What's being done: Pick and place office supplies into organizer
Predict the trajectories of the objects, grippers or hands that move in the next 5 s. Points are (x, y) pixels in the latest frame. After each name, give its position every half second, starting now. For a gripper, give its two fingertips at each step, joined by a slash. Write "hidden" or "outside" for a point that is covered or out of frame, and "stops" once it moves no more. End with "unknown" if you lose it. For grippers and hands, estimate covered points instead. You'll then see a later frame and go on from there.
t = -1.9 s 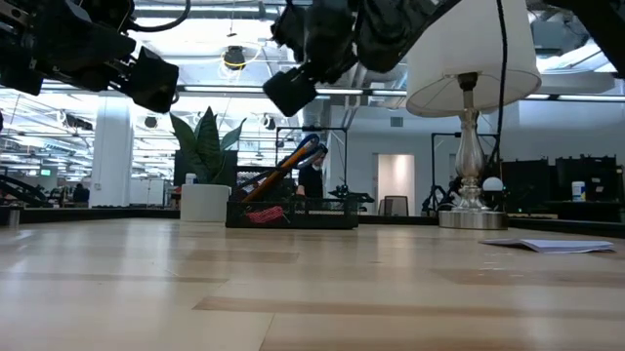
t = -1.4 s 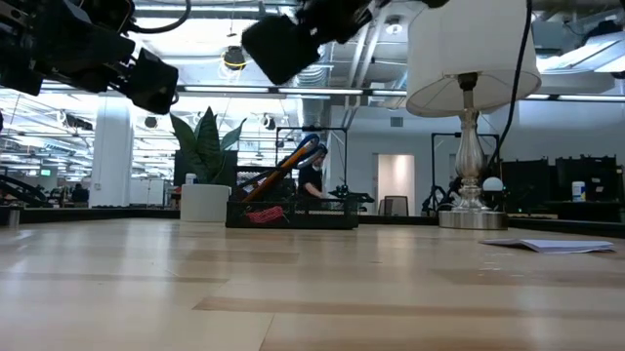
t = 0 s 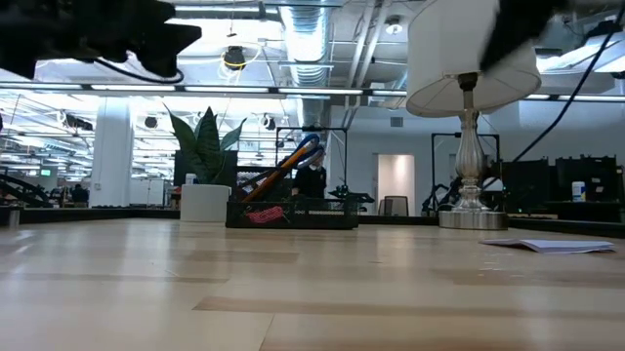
folded white paper: (549, 246) (549, 246) (549, 246) (549, 246) (549, 246) (525, 241) (555, 238) (548, 242) (548, 242) (545, 241) (534, 241)
robot's left gripper: (199, 33)/(174, 15) (203, 31)/(180, 18) (199, 40)/(172, 27) stops
robot's right gripper: (473, 50)/(472, 60) (521, 147)/(536, 160) (519, 229)/(537, 222) (529, 250)/(545, 231) (528, 271)/(546, 249) (526, 268)/(527, 267) (536, 233)/(536, 233) (519, 187)/(519, 187) (559, 194)/(573, 180) (551, 243)/(579, 218) (531, 234)/(561, 216)

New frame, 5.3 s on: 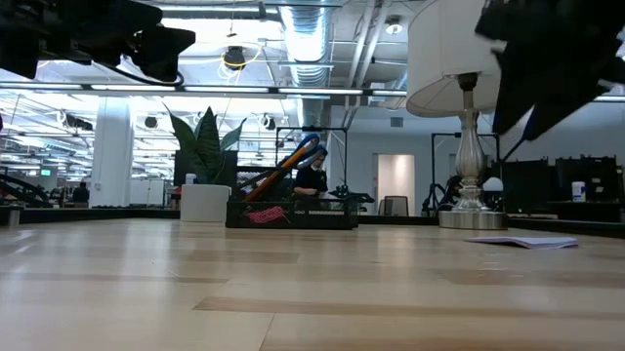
robot's left gripper: (195, 37)/(165, 20) (194, 37)/(164, 18) (187, 37)/(152, 16) (184, 77)/(150, 62) (163, 130)/(127, 117) (160, 134)/(124, 123) stops
robot's right gripper: (496, 142)/(525, 145) (513, 150)/(539, 152) (514, 192)/(530, 189) (500, 180)/(518, 181) (491, 181)/(509, 181) (489, 181)/(507, 181) (502, 177)/(509, 179) (494, 183)/(511, 184) (491, 185)/(516, 182) (482, 187)/(526, 181) (480, 187)/(526, 181)

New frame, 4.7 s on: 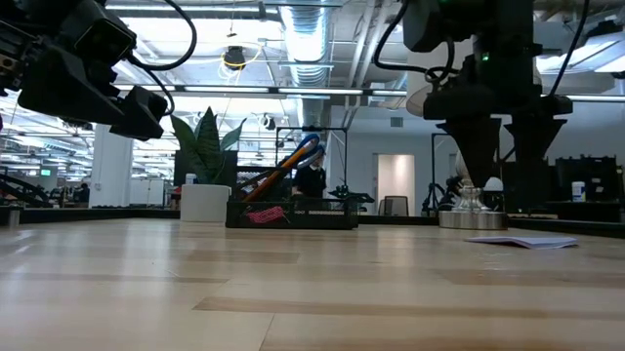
folded white paper: (524, 242) (524, 242) (524, 242) (524, 242) (524, 242) (524, 242) (524, 243) (526, 242) (526, 238) (507, 235) (475, 236)
robot's right gripper: (480, 187)/(524, 181) (477, 187)/(521, 182) (477, 196)/(525, 191) (493, 225)/(541, 221) (497, 243)/(540, 240) (499, 247)/(543, 243) (501, 248)/(545, 244) (511, 247)/(535, 246) (514, 246)/(514, 246) (491, 214)/(491, 214) (427, 174)/(427, 174)

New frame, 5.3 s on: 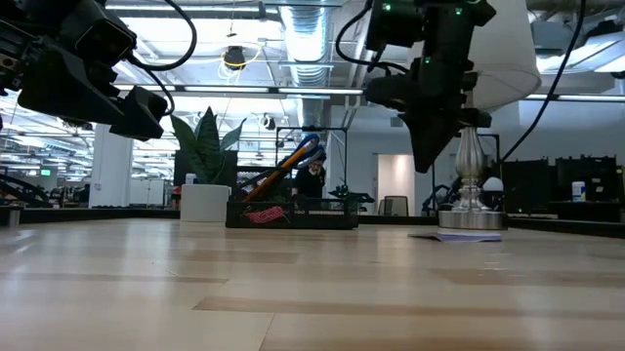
folded white paper: (456, 237) (456, 237) (456, 237) (456, 237) (456, 237) (456, 237) (455, 237) (445, 236) (435, 233) (417, 220) (380, 196)
robot's right gripper: (420, 172)/(421, 172) (339, 132)/(340, 133) (334, 120)/(335, 121) (385, 123)/(386, 123) (406, 130)/(407, 130) (419, 183)/(427, 186) (423, 227)/(456, 231) (413, 250)/(451, 247) (422, 252)/(451, 248) (442, 249)/(443, 249) (398, 207)/(399, 207)

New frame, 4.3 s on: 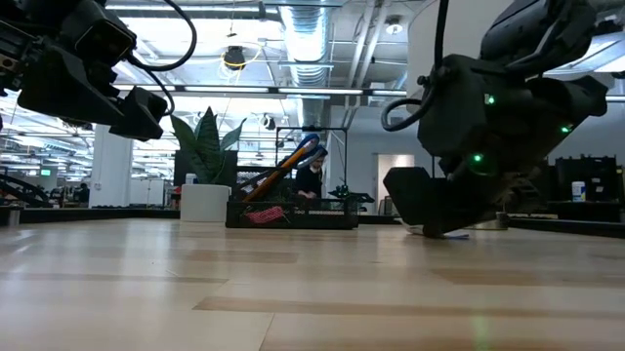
folded white paper: (432, 229) (395, 205) (357, 181) (343, 188) (328, 195) (324, 217) stops
robot's left gripper: (160, 134)/(124, 123) (160, 134)/(124, 124) (160, 134)/(124, 124) (160, 134)/(124, 124) (160, 134)/(124, 124) (160, 134)/(124, 123) (160, 134)/(124, 123) (145, 127)/(101, 107) (156, 147)/(123, 137) (143, 138)/(117, 129) (147, 133)/(131, 123)
robot's right gripper: (441, 251)/(443, 250) (428, 237)/(428, 237) (360, 178)/(360, 178) (333, 178)/(333, 178) (317, 178)/(328, 177) (308, 181)/(330, 179) (403, 183)/(405, 174) (430, 58)/(423, 71) outside/(468, 29) outside/(540, 8) (509, 87)/(470, 115)

